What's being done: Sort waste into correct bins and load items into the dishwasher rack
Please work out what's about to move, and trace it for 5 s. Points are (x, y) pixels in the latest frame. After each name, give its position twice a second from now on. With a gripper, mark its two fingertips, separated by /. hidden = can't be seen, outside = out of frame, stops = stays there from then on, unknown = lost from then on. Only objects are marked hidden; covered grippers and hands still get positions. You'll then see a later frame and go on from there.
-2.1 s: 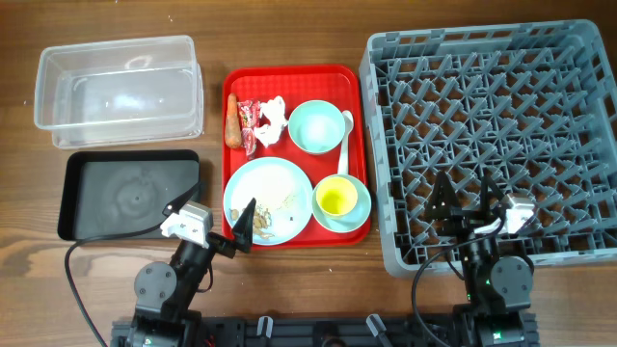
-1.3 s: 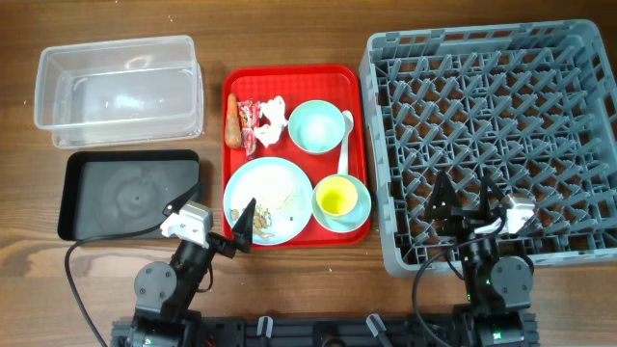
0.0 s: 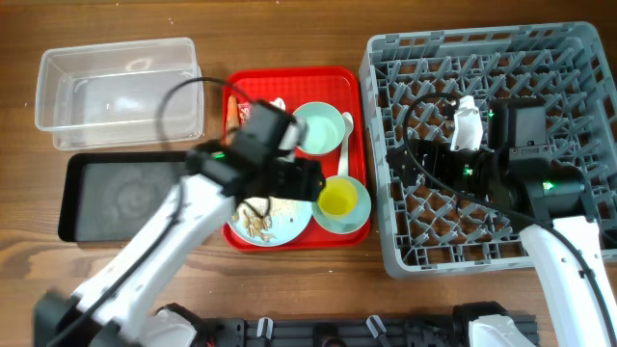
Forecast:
yellow cup: (336, 196) (339, 190) (324, 158) (296, 137) (296, 140) (301, 147) (305, 154) (310, 158) (356, 163) (422, 172) hidden
robot's left gripper: (287, 181)/(323, 185) (321, 188)/(321, 188) (304, 161)/(304, 161) (273, 145)/(273, 145) (277, 150)/(277, 150) (287, 158)/(287, 158) (288, 158)/(289, 158) (292, 160)/(295, 160) (285, 159)/(303, 157) (281, 155)/(302, 153) (279, 154)/(301, 151)
robot's right gripper: (389, 157)/(429, 159) (388, 158)/(429, 161) (387, 155)/(425, 158) (340, 179)/(337, 137) (316, 157)/(320, 123) (327, 170)/(324, 130) (322, 170)/(318, 142) (315, 178)/(309, 149) (361, 150)/(371, 133) (425, 197)/(455, 206) (406, 170)/(441, 176)

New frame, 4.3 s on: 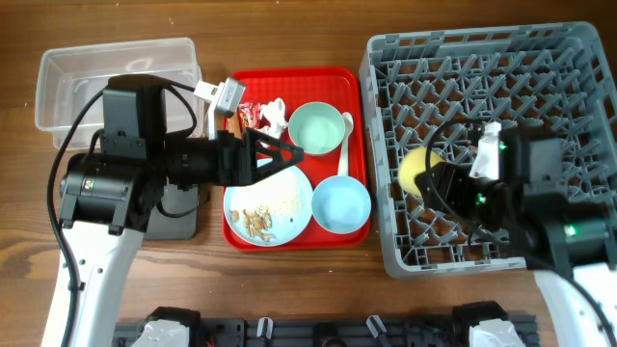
yellow cup: (422, 172) hidden hidden hidden (412, 210) stops
light blue bowl: (341, 204) (341, 204) (341, 204) (341, 204) (338, 203) (336, 185) (398, 123) (499, 95) (461, 109) (448, 120) (448, 120)
light blue plate with food scraps: (268, 201) (268, 201) (268, 201) (268, 201) (266, 198) (257, 185) (260, 185) (260, 185) (260, 185) (260, 185) (260, 191)
robot's left gripper: (283, 157)/(302, 155) (280, 155)/(302, 153) (245, 150)/(283, 140) (190, 161)/(239, 141) stops
robot's right gripper: (420, 179)/(448, 186) (410, 201)/(446, 209) (347, 179)/(377, 172) (321, 206)/(350, 198) (330, 180)/(352, 163) (349, 182)/(350, 182) (460, 110)/(461, 110) (515, 103)/(516, 103) (437, 105)/(461, 105) (317, 133)/(338, 135) (337, 142)/(337, 142)

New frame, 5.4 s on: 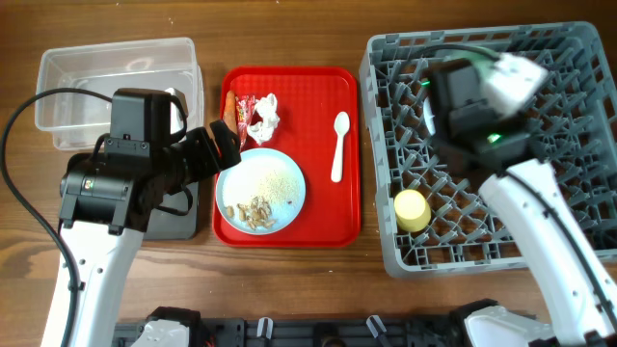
mint green bowl: (472, 70) (556, 105) (524, 103) (512, 121) (504, 131) stops
white plastic spoon: (339, 146) (339, 146) (339, 146) (339, 146) (340, 146) (338, 141) (334, 139) (312, 133) (304, 130) stops
robot's right gripper: (508, 104)/(508, 105) (565, 117)/(566, 117) (510, 106)/(540, 108) (336, 121)/(363, 119) (334, 150)/(350, 152) (339, 138)/(339, 138) (334, 145)/(349, 147) (341, 152)/(345, 153) (293, 112)/(309, 114) (309, 135)/(324, 137) (281, 124)/(295, 124)

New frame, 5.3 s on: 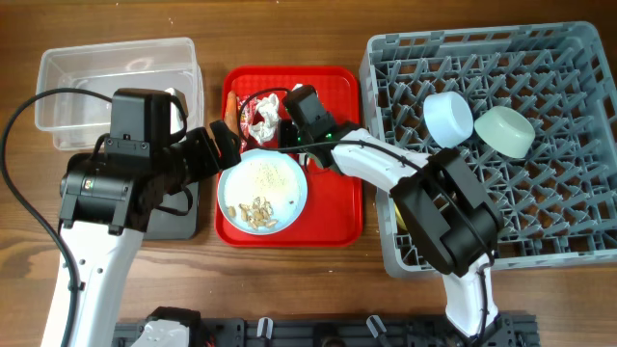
white plastic spoon: (302, 132) hidden (329, 127) (329, 124) (312, 131) (306, 134) hidden hidden (371, 53) (384, 82) (392, 104)
robot's right gripper: (279, 133)/(294, 132) (297, 122)/(317, 121) (322, 108)/(341, 104) (322, 113)/(343, 109) (334, 128)/(335, 128) (305, 147)/(322, 148) (301, 153)/(319, 153) (320, 165)/(325, 166) (331, 136)/(334, 136) (385, 129)/(393, 128) (383, 136)/(431, 126)

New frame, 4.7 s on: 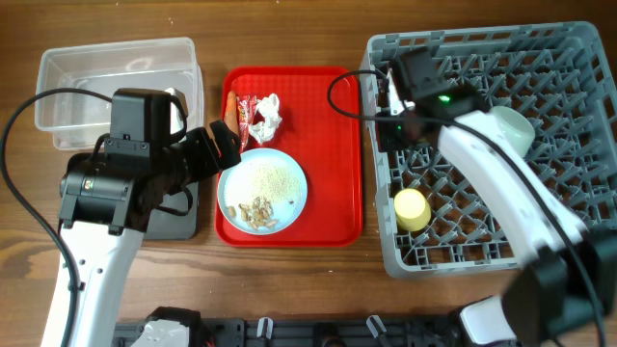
robot's left gripper: (187, 162)/(236, 141) (187, 162)/(236, 141) (187, 162)/(236, 141) (187, 162)/(236, 141) (190, 158)/(238, 137) (263, 86)/(300, 78) (375, 82)/(375, 82) (395, 81)/(395, 81) (385, 92)/(385, 92) (389, 63)/(389, 63) (399, 95)/(406, 95)
robot's right gripper: (380, 135)/(402, 132) (421, 156)/(478, 152) (436, 182)/(495, 164) (413, 189)/(465, 169) stops

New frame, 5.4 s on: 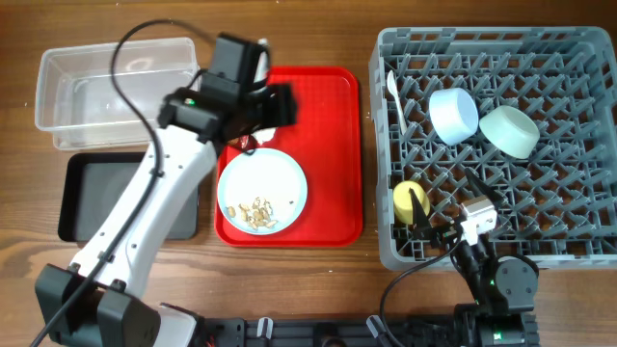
crumpled white napkin: (265, 119) hidden hidden hidden (161, 94) stops
red snack wrapper: (246, 120) hidden hidden (249, 121) (249, 121) hidden (129, 85) (133, 105) (136, 119) stops
robot's left gripper: (259, 114)/(294, 108) (255, 116)/(290, 111) (273, 120)/(273, 120) (151, 74)/(168, 65) (230, 101)/(269, 101) (256, 123)/(259, 123) (204, 69)/(204, 69) (185, 95)/(219, 83) (217, 130)/(238, 127) (230, 120)/(243, 119) (176, 153)/(181, 150)

